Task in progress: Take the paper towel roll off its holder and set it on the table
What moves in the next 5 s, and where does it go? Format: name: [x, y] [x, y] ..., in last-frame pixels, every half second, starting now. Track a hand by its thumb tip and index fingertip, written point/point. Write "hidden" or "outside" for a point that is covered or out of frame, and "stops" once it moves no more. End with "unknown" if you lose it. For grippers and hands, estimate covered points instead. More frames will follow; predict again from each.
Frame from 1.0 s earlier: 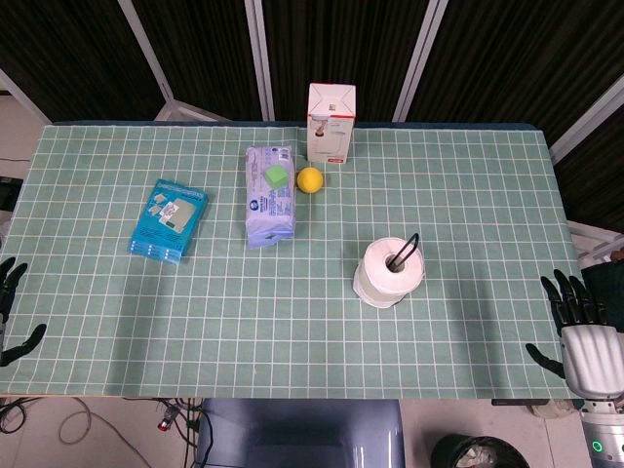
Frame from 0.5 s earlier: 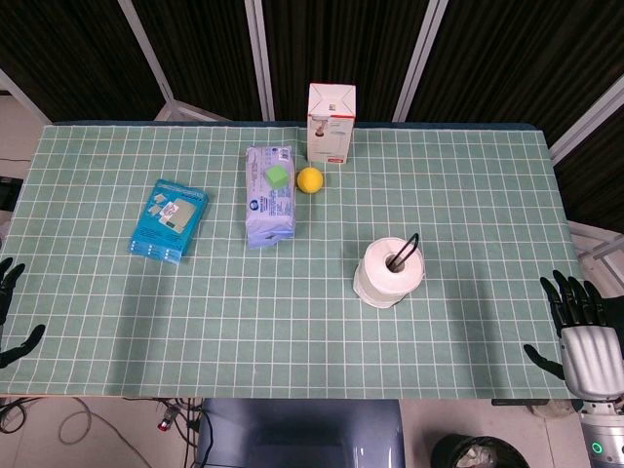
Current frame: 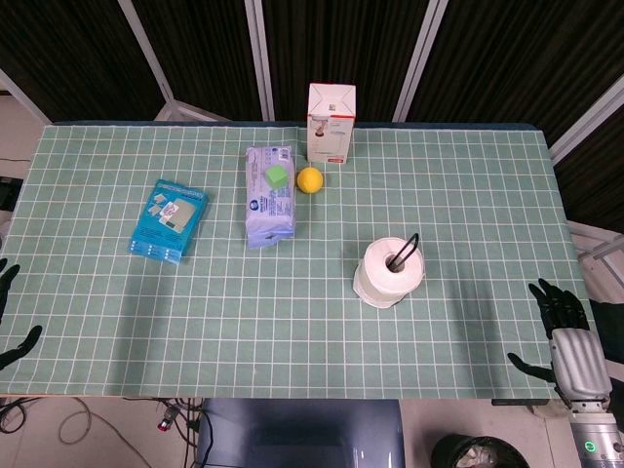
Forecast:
white paper towel roll: [389, 272] [389, 272] [389, 272] [389, 272] [384, 271] [378, 269] [376, 263] [378, 255] [396, 232] [460, 184] [529, 204]
black wire paper towel holder: [387, 273] [387, 273] [387, 273] [387, 273] [383, 272] [377, 270] [374, 265] [371, 262] stops
left robot hand: [40, 328]/[19, 266] [36, 327]/[13, 265] [37, 326]/[14, 264] [38, 325]/[16, 264] [37, 324]/[14, 263] [36, 324]/[13, 263] [35, 324]/[11, 262] stops
right robot hand: [509, 355]/[530, 285] [462, 336]/[494, 273] [419, 321]/[446, 262] [394, 308]/[426, 253] [377, 299]/[411, 246] [367, 293]/[402, 241] [364, 286]/[400, 238] [366, 277]/[403, 233] [383, 258]/[425, 212] [440, 217]/[498, 170] [507, 233]/[565, 193]

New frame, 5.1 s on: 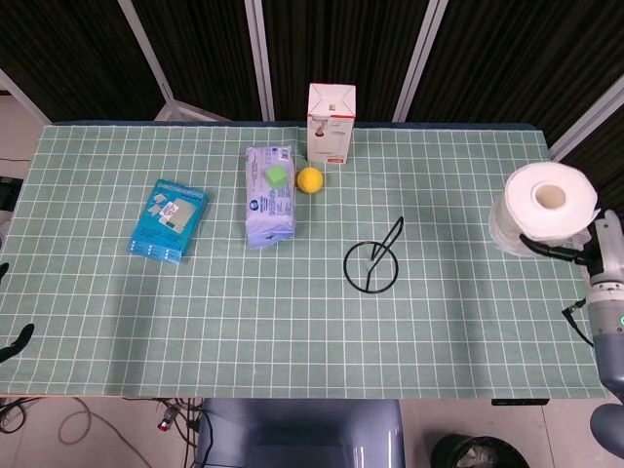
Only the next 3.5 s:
white paper towel roll: [543, 209] [494, 286] [438, 308] [410, 315] [400, 327] stops
right robot hand: [521, 236]/[578, 198] [480, 312]/[525, 269] [427, 333]/[465, 288] [403, 344]/[434, 293] [391, 357]/[413, 292] [426, 354]/[449, 280] [497, 362]/[519, 283] [532, 353]/[541, 286]

